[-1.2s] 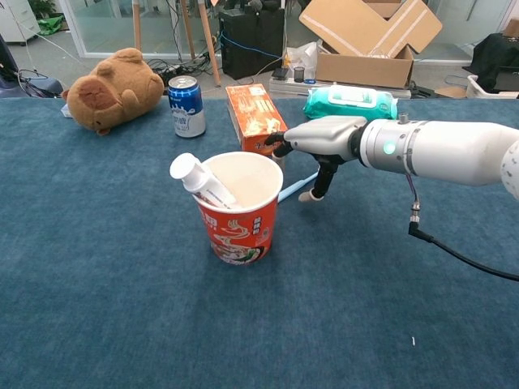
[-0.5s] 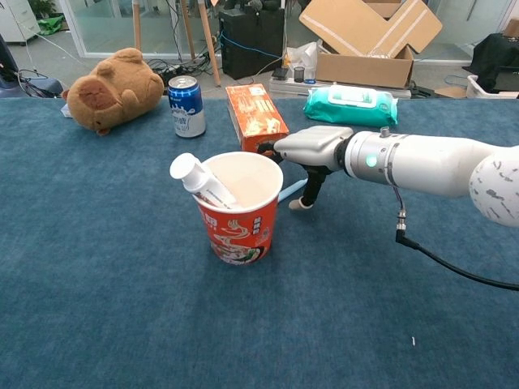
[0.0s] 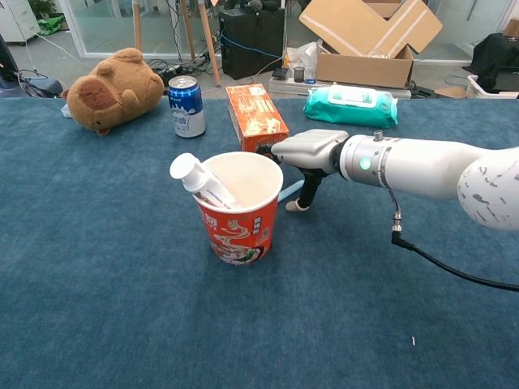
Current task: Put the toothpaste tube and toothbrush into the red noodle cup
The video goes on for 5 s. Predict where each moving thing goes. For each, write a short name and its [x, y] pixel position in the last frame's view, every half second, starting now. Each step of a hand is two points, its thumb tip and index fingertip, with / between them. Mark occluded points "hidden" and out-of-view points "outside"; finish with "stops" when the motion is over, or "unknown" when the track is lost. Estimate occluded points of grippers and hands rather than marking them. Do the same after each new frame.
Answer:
light blue toothbrush: [303, 183] [303, 183] [302, 182] [302, 182] [308, 183] [316, 180] [311, 175] [307, 170] [311, 173] [311, 171] [307, 153]
five-fingered robot hand: [288, 207]/[268, 181] [285, 207]/[270, 185] [283, 205]/[274, 188] [281, 205]/[275, 189] [285, 202]/[281, 187] [293, 190]/[291, 178] [290, 183]/[288, 170] [286, 175]/[287, 162] [287, 176]/[288, 162] [286, 172]/[287, 158] [284, 150]/[284, 136]

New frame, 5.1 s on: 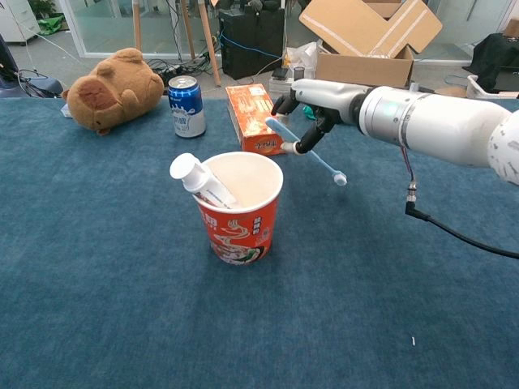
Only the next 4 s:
light blue toothbrush: [306, 149] [299, 115] [277, 71] [230, 61] [205, 100] [207, 125] [219, 167] [219, 177] [218, 177]
five-fingered robot hand: [283, 146]/[283, 131] [277, 109]/[278, 92] [252, 62]/[257, 45] [201, 49]/[208, 34] [178, 89]/[185, 75] [178, 115]/[186, 99] [198, 118]/[186, 102] [256, 100]/[233, 74] [421, 120]/[384, 78]

